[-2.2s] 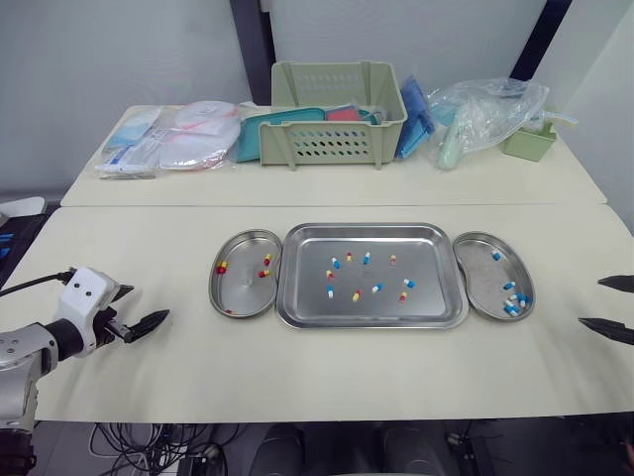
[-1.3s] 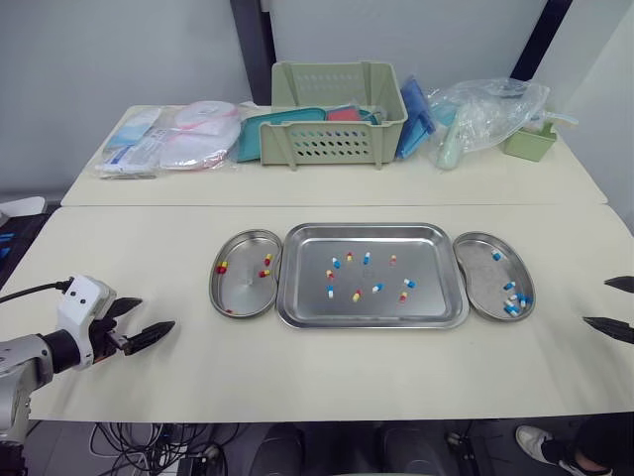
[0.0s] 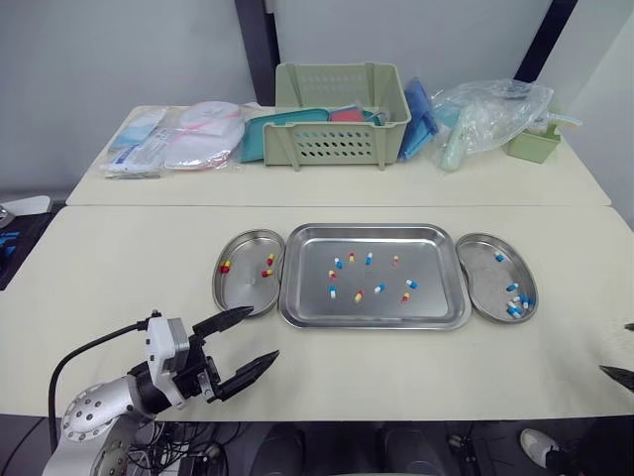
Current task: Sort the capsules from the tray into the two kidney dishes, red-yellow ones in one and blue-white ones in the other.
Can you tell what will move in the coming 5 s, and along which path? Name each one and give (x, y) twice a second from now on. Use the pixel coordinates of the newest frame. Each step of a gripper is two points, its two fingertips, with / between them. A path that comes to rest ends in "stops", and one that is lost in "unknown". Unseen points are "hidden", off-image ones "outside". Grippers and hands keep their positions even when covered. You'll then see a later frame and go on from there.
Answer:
blue-white capsule: (333, 292) (335, 292) (337, 292) hidden hidden hidden hidden hidden (509, 293) (498, 310) (499, 308)
left gripper: (255, 307)/(279, 350) (261, 317)/(286, 362) (266, 323)/(291, 370) (268, 323)/(293, 370) (270, 323)/(294, 370) (271, 324)/(296, 371) (279, 320)/(301, 370) (286, 315)/(305, 369) (288, 311)/(308, 364) (237, 300)/(265, 339) (148, 297)/(186, 320)
right gripper: (624, 326)/(598, 366) (472, 301)/(452, 336) (369, 286)/(354, 314) (340, 286)/(331, 304) (328, 288)/(323, 299) (328, 292)/(325, 297) (400, 287)/(398, 293) (473, 283)/(470, 289) (528, 273)/(509, 283) (561, 270)/(523, 293) (595, 291)/(566, 326)

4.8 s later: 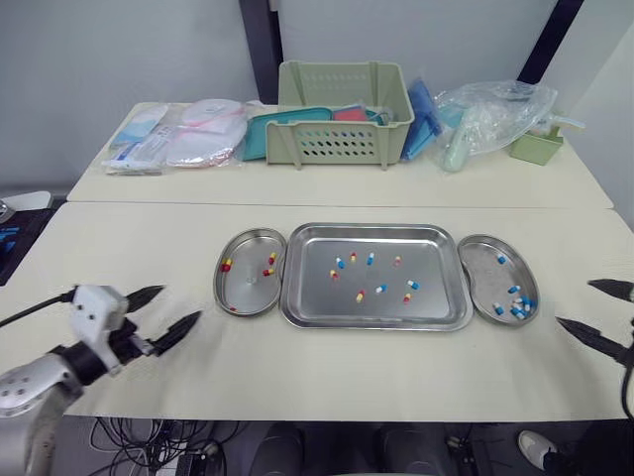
red-yellow capsule: (333, 275) (334, 275) (334, 275) (337, 275) (336, 275) (335, 275) (335, 275) hidden hidden hidden (259, 302)
left gripper: (165, 287)/(202, 310) (122, 313)/(161, 334) (125, 326)/(163, 348) (177, 316)/(212, 342) (289, 252)/(317, 280) (326, 256)/(343, 277) (335, 263)/(351, 283) (331, 264)/(336, 271) (285, 256)/(289, 262) (230, 257)/(244, 269) (215, 249)/(249, 273)
right gripper: (586, 283)/(555, 317) (609, 302)/(582, 339) (556, 311)/(539, 355) (470, 304)/(451, 349) (445, 301)/(425, 344) (443, 303)/(421, 344) (446, 309)/(422, 350) (448, 311)/(424, 352) (434, 307)/(415, 354) (410, 300)/(398, 354) (410, 299)/(397, 351)

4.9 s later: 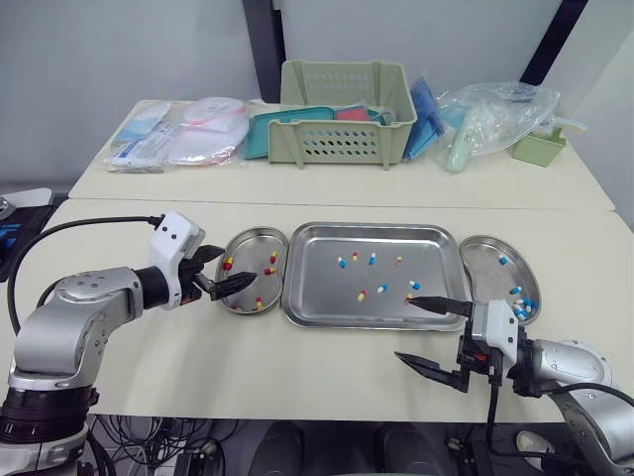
left gripper: (225, 250)/(258, 275) (177, 246)/(215, 267) (104, 308)/(149, 320) (101, 326)/(147, 339) (200, 318)/(236, 346) (262, 313)/(293, 350) (268, 310)/(298, 346) (272, 303)/(303, 340) (273, 300)/(305, 336) (273, 304)/(306, 340) (275, 306)/(307, 342)
right gripper: (406, 299)/(394, 352) (426, 297)/(408, 347) (564, 309)/(532, 344) (577, 315)/(544, 344) (582, 333)/(549, 361) (550, 342)/(524, 378) (463, 319)/(446, 361) (373, 267)/(353, 295) (338, 259)/(326, 275) (332, 258)/(321, 275) (333, 259)/(330, 265)

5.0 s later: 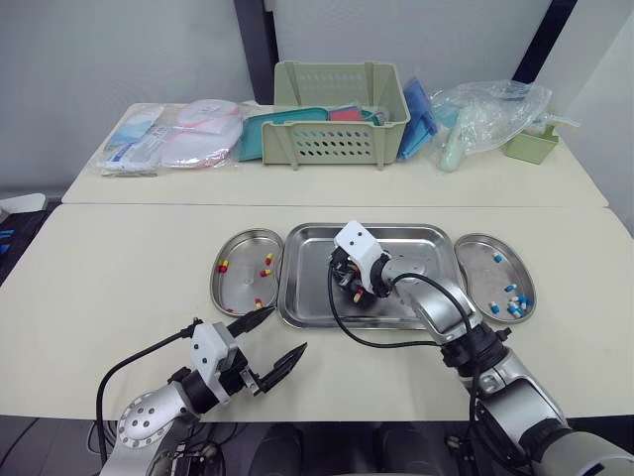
blue-white capsule: hidden (326, 253) (444, 272) (471, 277) (500, 291) (520, 308) stops
left gripper: (275, 306)/(307, 342) (276, 303)/(308, 342) (287, 305)/(310, 353) (290, 305)/(312, 355) (250, 303)/(277, 346) (175, 301)/(210, 329) (146, 299)/(181, 325) (165, 295)/(199, 323) (197, 291)/(230, 321) (246, 283)/(276, 313) (323, 269)/(347, 294)
right gripper: (333, 259)/(330, 265) (327, 250)/(326, 256) (445, 270)/(443, 276) (501, 266)/(477, 278) (538, 276)/(506, 301) (548, 299)/(525, 338) (562, 313)/(541, 353) (527, 315)/(506, 357) (479, 314)/(458, 358) (448, 318)/(426, 363) (442, 330)/(419, 374)

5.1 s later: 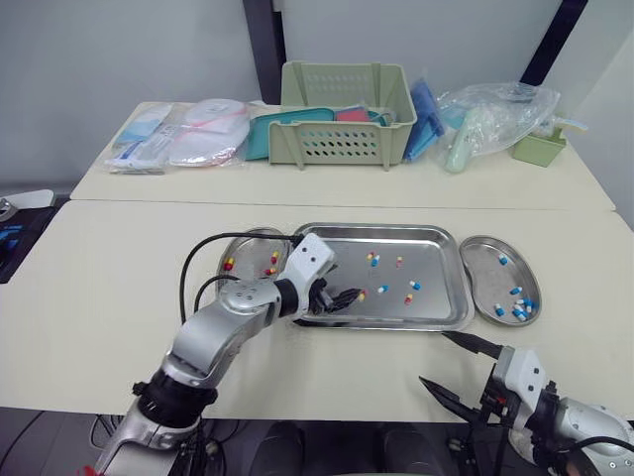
red-yellow capsule: (362, 296) (363, 297) hidden hidden hidden hidden (259, 263) stops
left gripper: (338, 266)/(362, 291) (355, 277)/(374, 294) (361, 285)/(366, 291) (303, 261)/(307, 267) (272, 249)/(286, 260) (248, 238)/(274, 257) (224, 228)/(262, 254) (173, 244)/(212, 267) (106, 312)/(150, 324) (106, 332)/(148, 346) (113, 331)/(156, 347)
right gripper: (441, 332)/(418, 376) (436, 335)/(412, 379) (435, 331)/(411, 374) (415, 306)/(394, 355) (402, 298)/(383, 349) (391, 295)/(373, 347) (379, 292)/(364, 345) (442, 293)/(420, 338) (581, 309)/(548, 342) (607, 316)/(573, 347) (605, 316)/(572, 346)

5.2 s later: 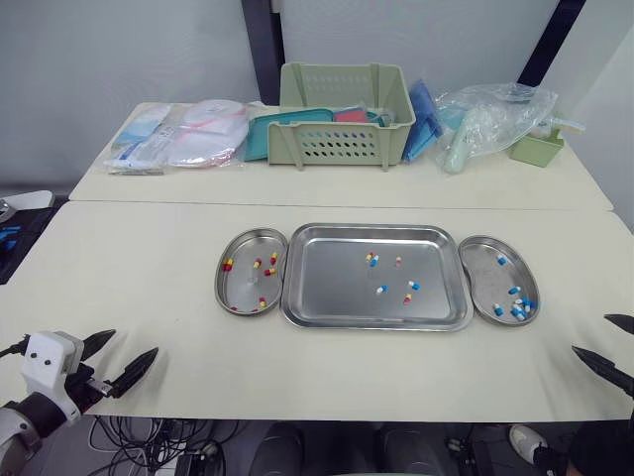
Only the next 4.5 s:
blue-white capsule: (381, 290) (383, 290) (382, 290) (382, 290) (383, 290) (383, 290) (382, 290) (380, 292) (417, 287) (495, 287)
left gripper: (116, 330)/(158, 347) (192, 322)/(221, 358) (266, 323)/(289, 367) (277, 313)/(302, 355) (288, 316)/(312, 362) (292, 313)/(316, 359) (295, 311)/(320, 358) (296, 311)/(322, 357) (301, 310)/(323, 361) (302, 314)/(321, 367)
right gripper: (604, 315)/(572, 346) (604, 327)/(574, 359) (609, 345)/(579, 381) (562, 346)/(540, 391) (443, 297)/(430, 342) (404, 286)/(400, 317) (380, 282)/(380, 300) (378, 290)/(377, 296) (417, 284)/(415, 291) (495, 284)/(492, 290)

